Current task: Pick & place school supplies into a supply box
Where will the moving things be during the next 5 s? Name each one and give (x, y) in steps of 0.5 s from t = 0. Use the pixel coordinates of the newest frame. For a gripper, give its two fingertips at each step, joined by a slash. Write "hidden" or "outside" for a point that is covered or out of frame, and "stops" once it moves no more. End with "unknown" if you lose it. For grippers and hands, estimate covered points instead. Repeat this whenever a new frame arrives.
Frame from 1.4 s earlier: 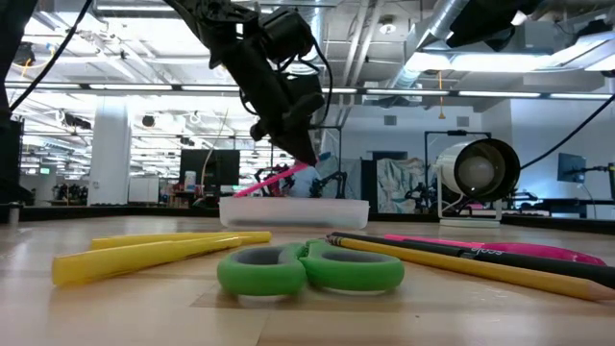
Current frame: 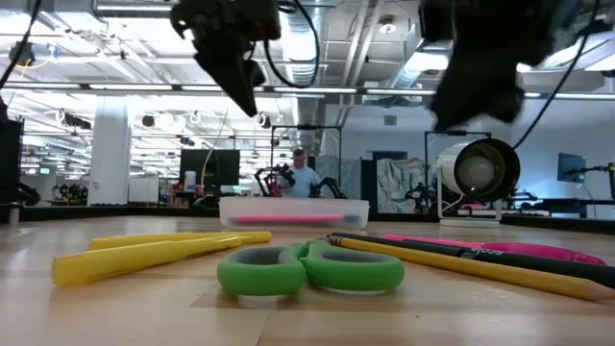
pink pen: (494, 250) (494, 250) (494, 250) (494, 250) (494, 250) (494, 250) (491, 249) (499, 250) (524, 250) (548, 249) (564, 249)
yellow wooden pencil: (476, 268) (476, 268) (476, 268) (476, 268) (476, 268) (476, 268) (458, 274) stops
robot's left gripper: (253, 114)/(247, 108) (213, 117)/(208, 110) (215, 113)/(213, 107) stops
robot's right gripper: (435, 112)/(437, 129) (494, 187)/(502, 207) (501, 228)/(510, 241) (481, 226)/(490, 237) (468, 220)/(476, 231) (464, 218)/(475, 230) (463, 246)/(475, 258) (487, 265)/(500, 272) (538, 282)/(540, 282) (590, 278)/(592, 277) outside

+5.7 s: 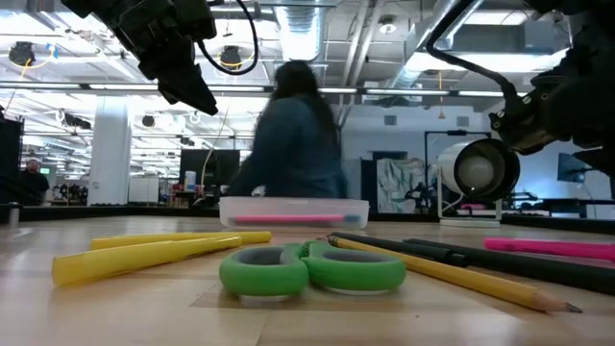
pink pen: (580, 250) (578, 248) (565, 248) stops
robot's right gripper: outside outside outside (578, 254)/(587, 252) (579, 259)/(583, 258) (574, 259)/(577, 258) (573, 259)/(577, 258) (572, 259)/(577, 258) (573, 259)/(577, 259) (571, 259)/(575, 259) (568, 259)/(571, 258)

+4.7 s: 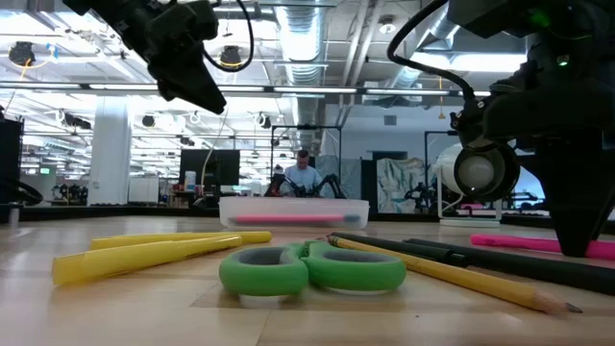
pink pen: (568, 247) (568, 247) (567, 247) (567, 247) (566, 247) (566, 247) (566, 247) (566, 247) (564, 247) (561, 247) (548, 245)
robot's right gripper: (568, 259)/(572, 258) (567, 259)/(571, 258) (568, 259)/(571, 258) (573, 260)/(576, 259) (577, 260)/(580, 259) (573, 260)/(576, 259) (567, 259)/(571, 258) (564, 258)/(567, 258) (563, 258)/(566, 257) (560, 257)/(561, 257) (541, 250)/(542, 250)

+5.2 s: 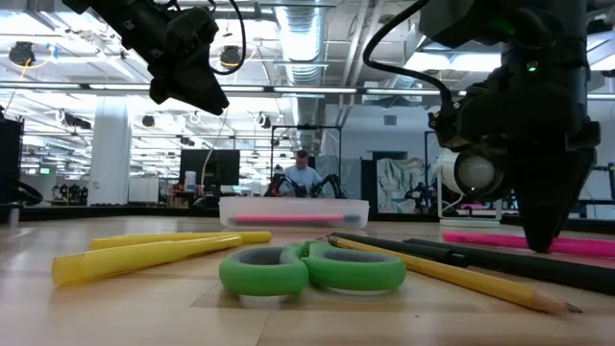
pink pen: (541, 244) (532, 235) (439, 188) (370, 163) (338, 172) (305, 192) (293, 217) stops
robot's left gripper: (223, 112)/(227, 107) (223, 112)/(228, 107) (223, 112)/(227, 107) (176, 137)/(176, 131) (179, 120)/(181, 114) (184, 117)/(186, 110) (186, 111)/(188, 102) (204, 132)/(201, 120) (205, 201)/(201, 192) (215, 225)/(213, 224) (206, 244)/(202, 244)
robot's right gripper: (543, 250)/(544, 249) (532, 240)/(533, 240) (460, 193)/(461, 193) (343, 150)/(344, 151) (315, 152)/(316, 152) (310, 185)/(312, 185) (309, 172)/(316, 174) (348, 78)/(350, 86) (453, 76)/(454, 85) (505, 73)/(504, 84) (505, 77)/(504, 87)

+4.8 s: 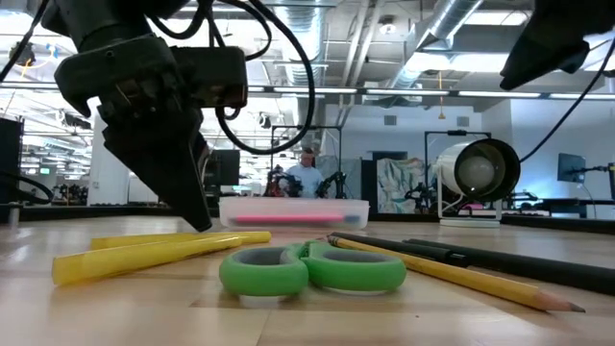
yellow pen: (181, 240) (197, 239) (192, 237) (190, 236) (190, 236) (216, 223) (265, 187) (294, 167) (288, 173) (286, 216) (286, 216)
robot's left gripper: (208, 229)/(205, 228) (203, 258)/(200, 260) (191, 258)/(191, 261) (190, 260)/(190, 261) (192, 259)/(192, 260) (217, 236)/(217, 237) (287, 173)/(288, 173) (300, 171)/(301, 171) (292, 174)/(293, 175) (290, 175)/(294, 178) (288, 145)/(288, 141)
robot's right gripper: (506, 76)/(505, 87) (502, 74)/(502, 85) (503, 75)/(503, 86) (503, 75)/(503, 86) (504, 75)/(504, 86) (504, 75)/(504, 86) (507, 75)/(507, 87) (505, 72)/(505, 84) (496, 75)/(497, 87) (493, 73)/(495, 85) (479, 73)/(479, 92)

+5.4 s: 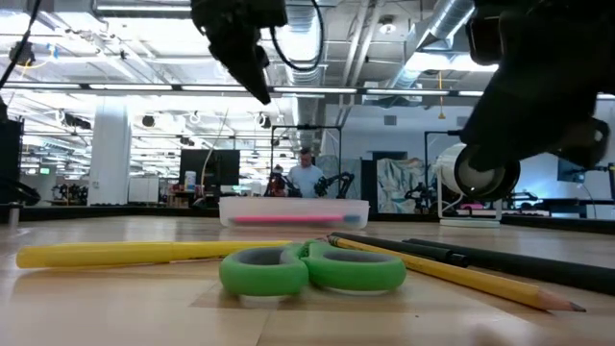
black pen: (519, 266) (519, 266) (519, 266) (524, 265) (547, 262) (570, 259) (553, 253) (523, 246) (500, 242) (487, 240) (473, 238)
robot's left gripper: (267, 103)/(263, 97) (230, 105)/(226, 100) (232, 98)/(228, 93) (237, 95)/(234, 90) (236, 96)/(233, 91) (234, 95)/(231, 90) (233, 96)/(231, 90) (211, 99)/(209, 93) (202, 96)/(201, 90) (204, 94)/(204, 90) (193, 100)/(193, 98)
robot's right gripper: (470, 143)/(476, 165) (478, 208)/(492, 217) (483, 233)/(501, 243) (474, 258)/(494, 266) (526, 275)/(545, 278) (578, 290)/(597, 289) (540, 278)/(542, 277) (490, 263)/(492, 262) (466, 257)/(468, 256) (461, 255)/(461, 254) (449, 243)/(450, 243)

